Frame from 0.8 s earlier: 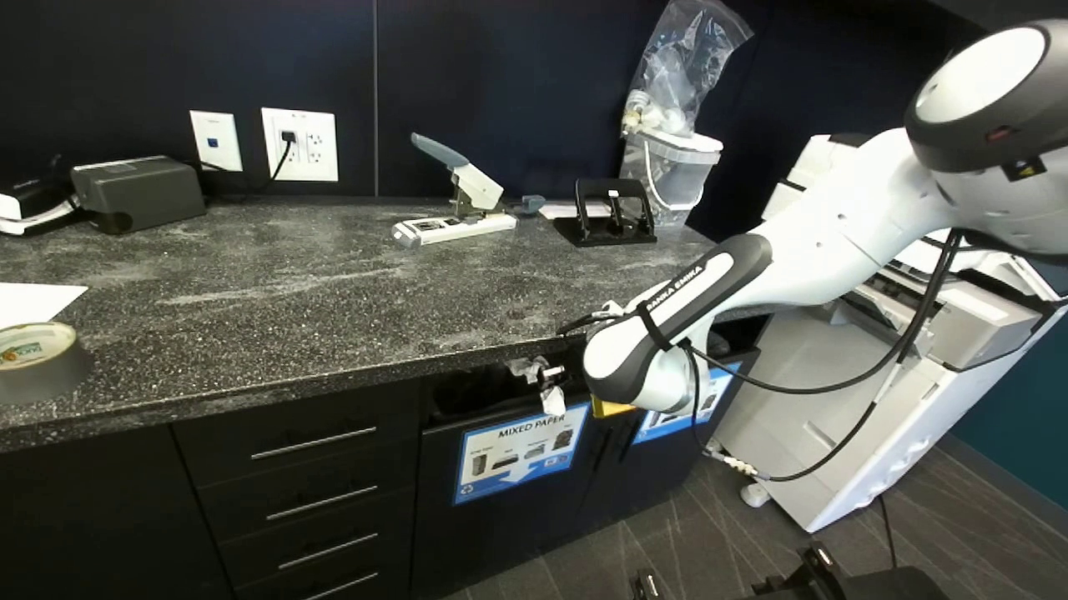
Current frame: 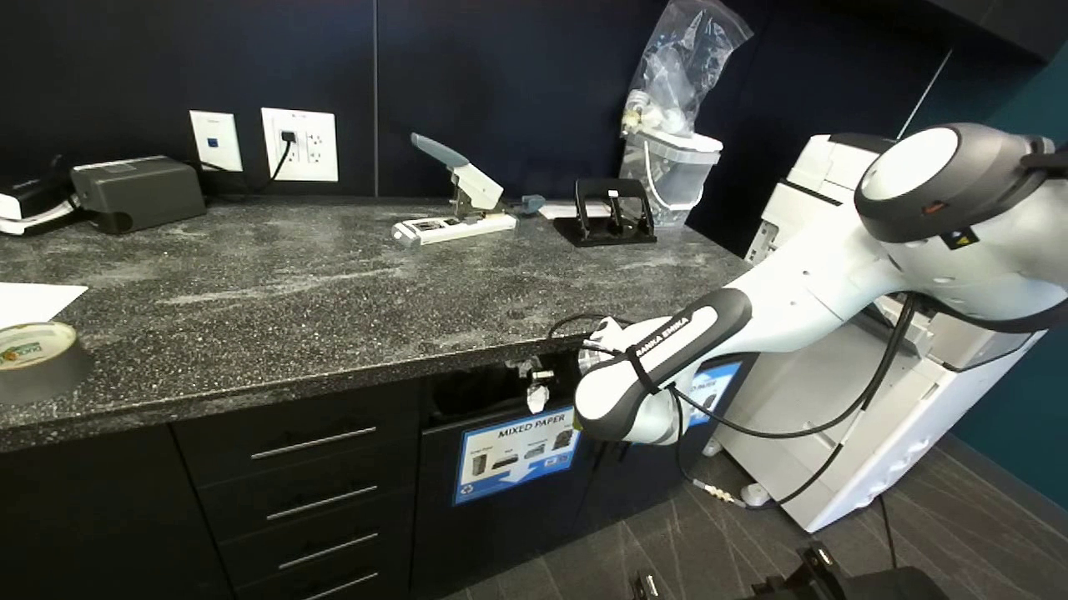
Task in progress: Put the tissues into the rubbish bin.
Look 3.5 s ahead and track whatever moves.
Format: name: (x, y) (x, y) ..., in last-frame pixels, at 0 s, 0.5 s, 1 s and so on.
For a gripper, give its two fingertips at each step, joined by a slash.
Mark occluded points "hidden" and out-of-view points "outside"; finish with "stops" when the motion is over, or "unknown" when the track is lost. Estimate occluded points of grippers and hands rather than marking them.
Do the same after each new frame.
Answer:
gripper: (528, 383)/(524, 383) (534, 374)/(520, 373) (550, 373)/(518, 366) (561, 376)/(525, 375) (578, 381)/(538, 380) (600, 379)/(554, 381) (662, 347)/(605, 346) (715, 289)/(644, 288)

